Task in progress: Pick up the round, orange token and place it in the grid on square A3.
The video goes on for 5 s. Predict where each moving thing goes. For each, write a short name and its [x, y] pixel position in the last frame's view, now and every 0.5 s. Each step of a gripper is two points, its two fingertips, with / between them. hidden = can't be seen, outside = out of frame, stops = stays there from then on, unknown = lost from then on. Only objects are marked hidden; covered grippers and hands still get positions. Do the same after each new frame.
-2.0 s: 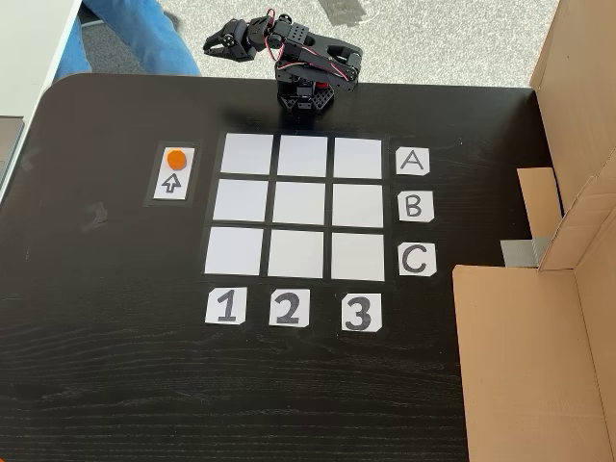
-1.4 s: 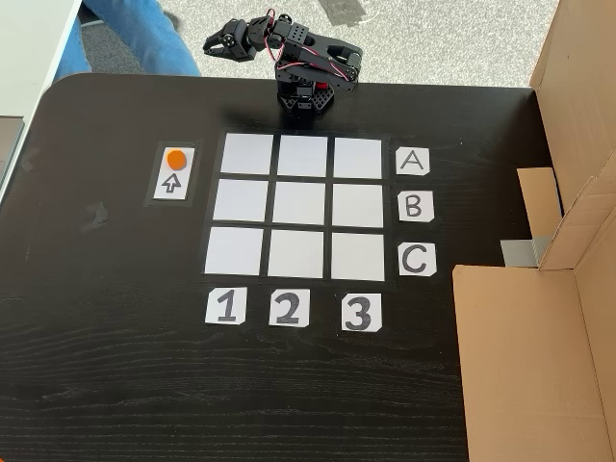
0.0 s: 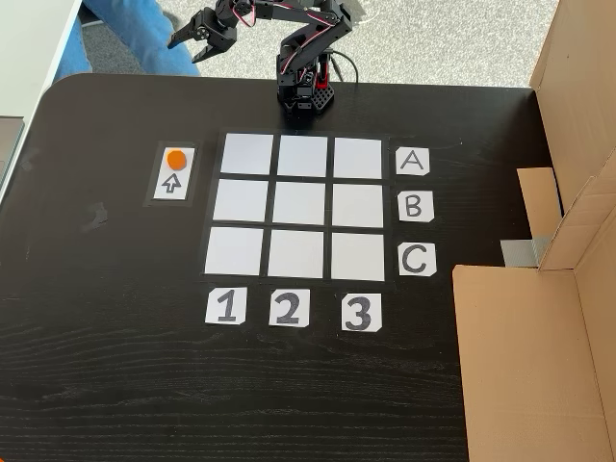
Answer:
round orange token: [176, 160] [176, 160] [176, 160] [176, 160] [176, 160] [176, 160] [176, 160] [173, 154] [167, 146] [168, 137] [200, 126]
gripper: [191, 62]/[191, 45] [186, 80]/[179, 55] [190, 106]/[171, 83] [194, 125]/[173, 104] [190, 139]/[168, 119] [189, 145]/[166, 127] [188, 149]/[164, 133] [188, 153]/[166, 139] [187, 153]/[178, 147] [169, 133]/[159, 127] [199, 122]/[185, 122]

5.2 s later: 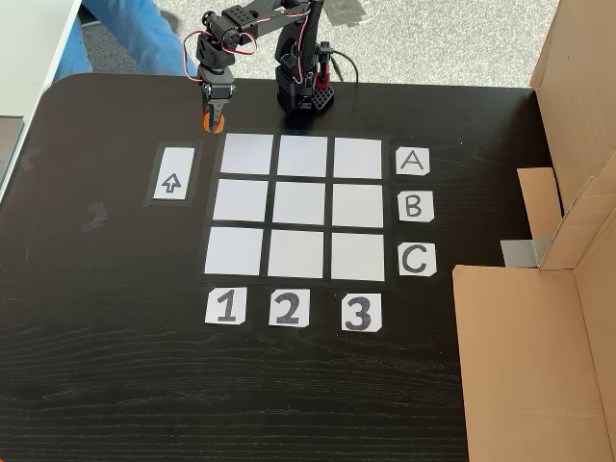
round orange token: [213, 122] [275, 127] [314, 126] [337, 132] [350, 142] [356, 149] stops
gripper: [218, 121]/[205, 122] [278, 127]/[270, 134] [318, 126]/[318, 135] [332, 129]/[334, 139] [344, 140]/[347, 150] [353, 148]/[356, 158] [349, 148]/[351, 164] [343, 147]/[342, 181] [314, 145]/[282, 158] [219, 102]/[196, 84] [189, 59]/[189, 59]

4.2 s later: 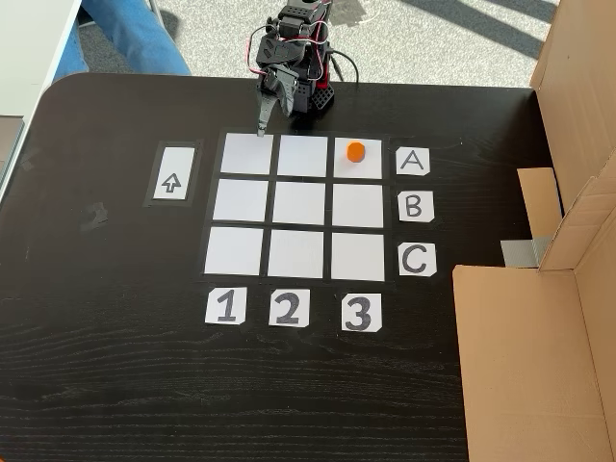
gripper: [276, 139]/[228, 127] [201, 79]/[197, 74] [190, 52]/[190, 52] [200, 61]/[200, 61] stops

